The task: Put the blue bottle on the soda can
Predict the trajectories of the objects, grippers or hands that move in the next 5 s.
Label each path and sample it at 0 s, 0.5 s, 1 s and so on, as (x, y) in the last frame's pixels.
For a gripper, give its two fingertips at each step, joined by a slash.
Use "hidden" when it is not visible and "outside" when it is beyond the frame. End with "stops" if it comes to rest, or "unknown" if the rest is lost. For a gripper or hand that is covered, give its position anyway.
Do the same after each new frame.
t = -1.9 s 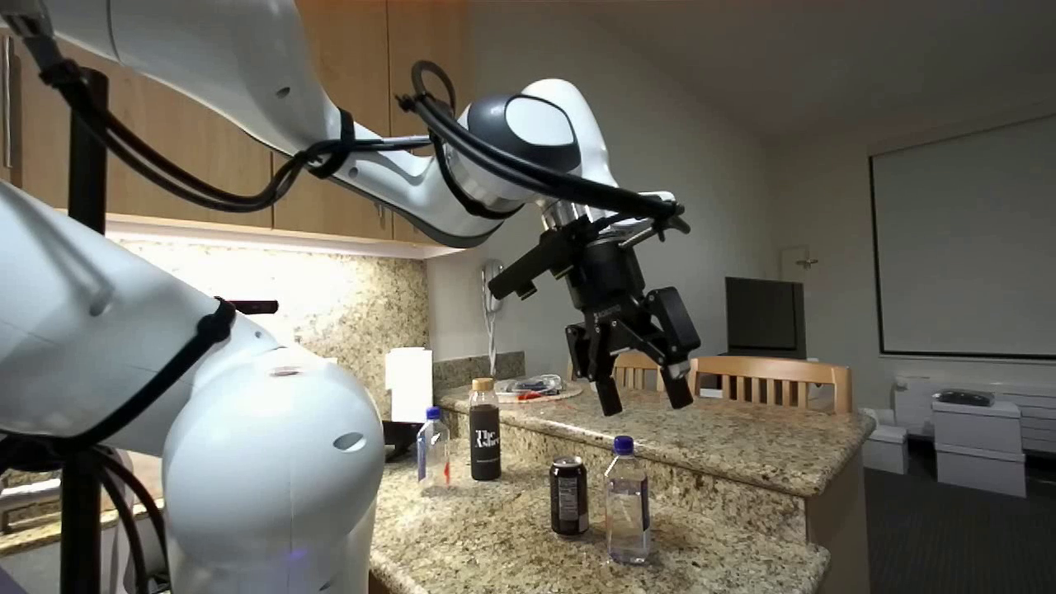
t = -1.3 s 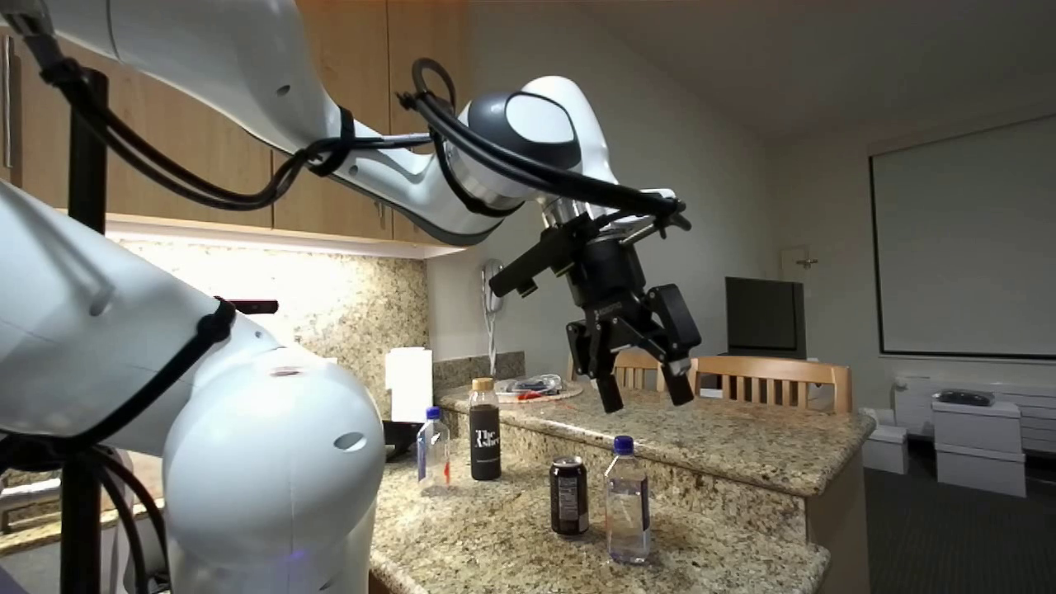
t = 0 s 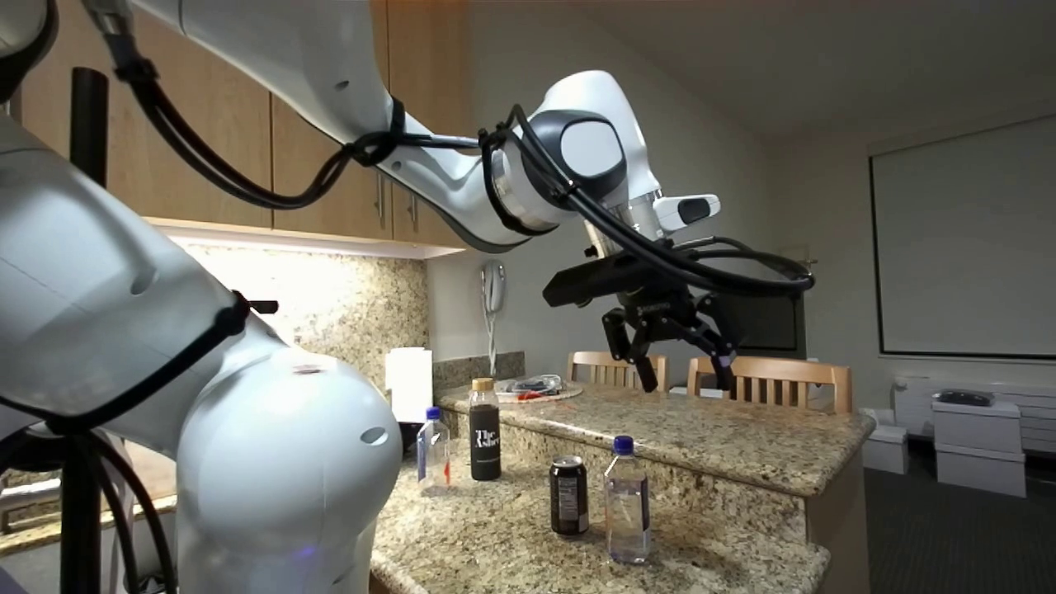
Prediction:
gripper: (727, 387)/(657, 390) (727, 387)/(656, 390) (725, 388)/(654, 389) (693, 395)/(624, 388) (649, 419)/(591, 414) (647, 417)/(590, 413) (631, 431)/(580, 427) (657, 448)/(609, 446) (652, 458)/(617, 454) (635, 462)/(623, 460) (633, 464)/(628, 463)

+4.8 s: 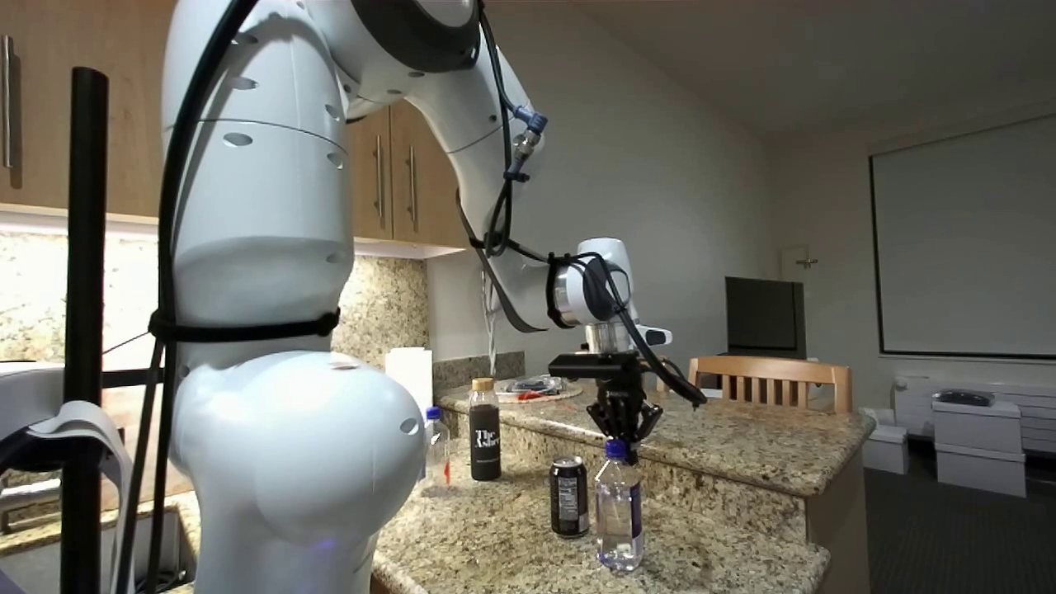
gripper: (632, 464)/(629, 463) (633, 460)/(615, 457) (632, 457)/(591, 452) (634, 464)/(588, 457) (627, 470)/(604, 466) (622, 464)/(612, 463) (624, 464)/(613, 463) (641, 456)/(606, 453) (650, 454)/(608, 451) (642, 460)/(623, 458) (642, 459)/(624, 457)

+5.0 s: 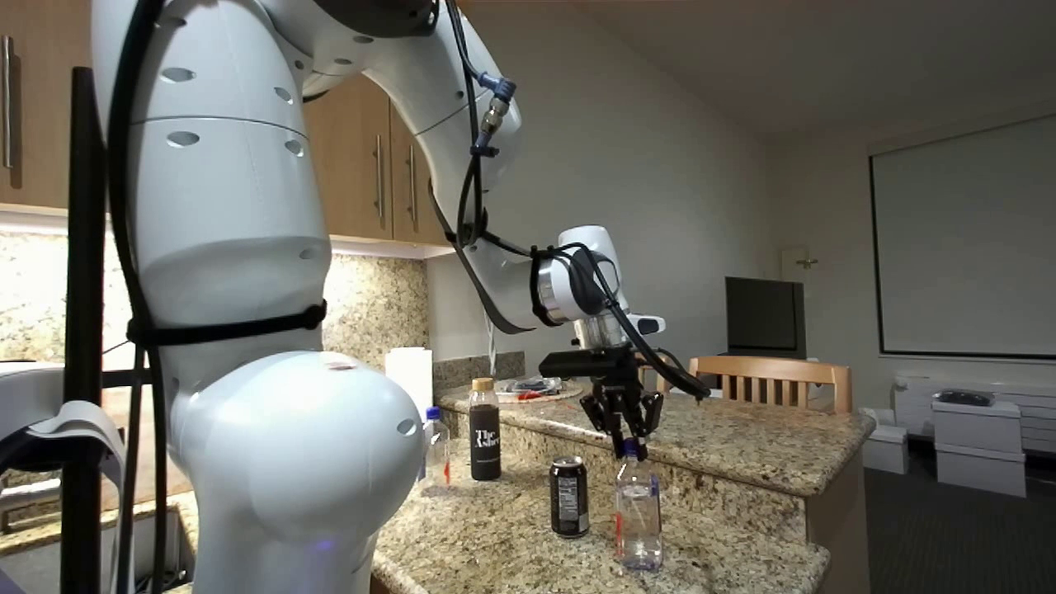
clear water bottle with blue cap: (639, 511) (627, 489) (615, 466) (604, 447) (596, 435) (595, 418) (593, 408) (582, 409) (571, 412) (564, 416) (563, 417)
gripper: (642, 459)/(624, 457) (634, 450)/(616, 449) (629, 427)/(612, 427) (604, 386)/(587, 387) (599, 382)/(582, 383) (600, 371)/(584, 372) (596, 360)/(580, 362) (586, 360)/(570, 362) (575, 364)/(559, 365) (569, 371)/(554, 372) (567, 373)/(552, 373)

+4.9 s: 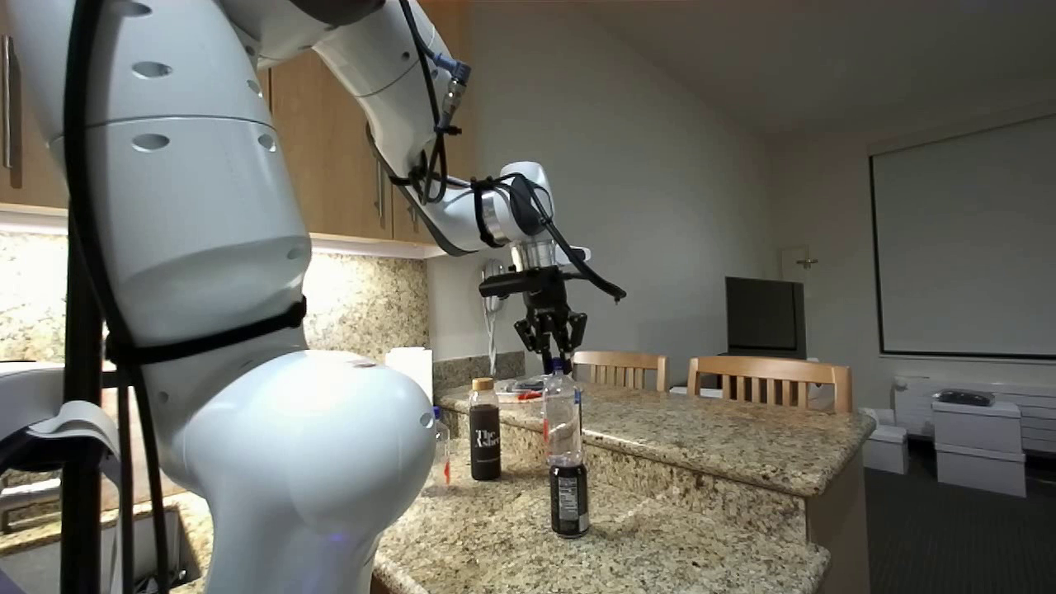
gripper: (567, 373)/(552, 373) (567, 373)/(552, 373) (568, 371)/(553, 372) (569, 371)/(553, 372) (570, 372)/(554, 372) (570, 373)/(555, 373) (578, 366)/(547, 367) (583, 357)/(542, 358) (590, 326)/(549, 330) (628, 305)/(586, 309) (654, 339)/(609, 340)

